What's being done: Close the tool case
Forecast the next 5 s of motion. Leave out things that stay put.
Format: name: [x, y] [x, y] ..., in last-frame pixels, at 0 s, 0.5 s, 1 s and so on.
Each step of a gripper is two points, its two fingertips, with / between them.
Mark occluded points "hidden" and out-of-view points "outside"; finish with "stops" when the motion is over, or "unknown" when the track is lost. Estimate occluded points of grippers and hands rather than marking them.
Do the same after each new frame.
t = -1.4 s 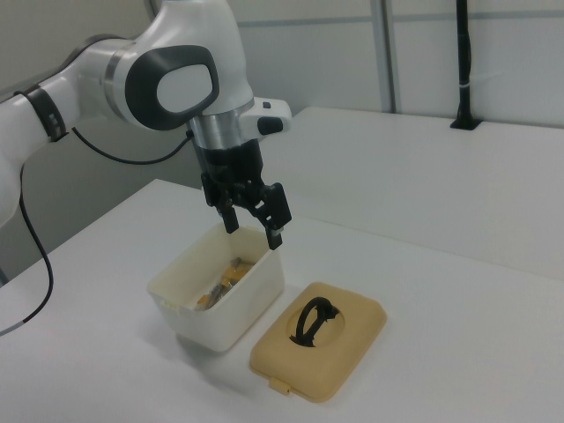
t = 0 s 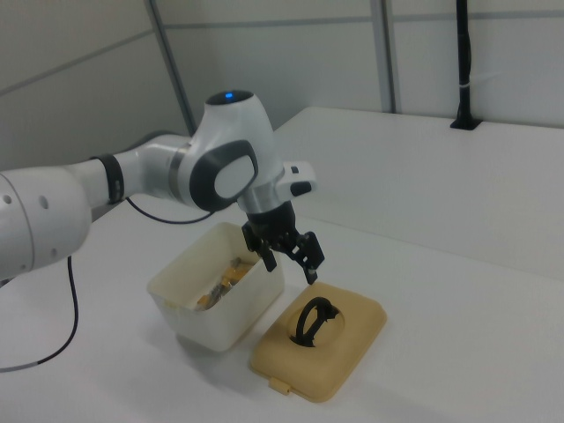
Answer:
tan lid with black handle: [318, 339] [318, 339] [318, 339] [317, 332] [314, 316] [310, 299] [292, 283] [266, 267] [236, 259] [214, 255] [213, 260]
gripper: [312, 281]/[275, 270] [327, 304]/[291, 292] [331, 317]/[297, 304] [322, 319]/[304, 312] [312, 312]/[308, 310] [311, 285]/[307, 283] [293, 251]/[289, 249] [264, 240]/[259, 239] [225, 226]/[221, 225] [205, 233]/[201, 232] [211, 244]/[202, 242]

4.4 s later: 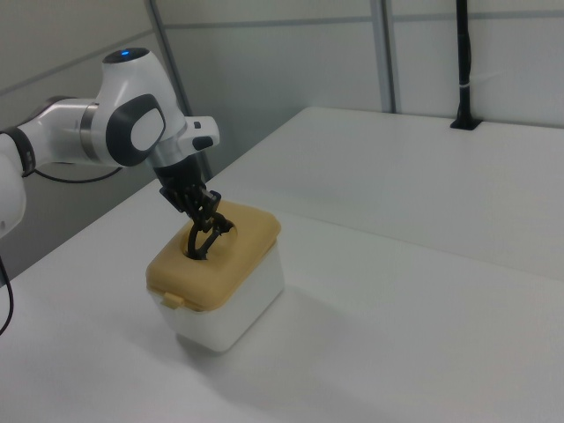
tan lid with black handle: [214, 254] [213, 258] [212, 263] [211, 268] stops
gripper: [208, 230]/[205, 228] [206, 242]/[202, 241] [218, 244]/[196, 237] [217, 236]/[185, 227] [223, 225]/[189, 217] [255, 235]/[216, 225] [268, 245]/[226, 233] [269, 246]/[228, 233] [271, 246]/[229, 234] [267, 244]/[225, 232] [265, 243]/[223, 232]

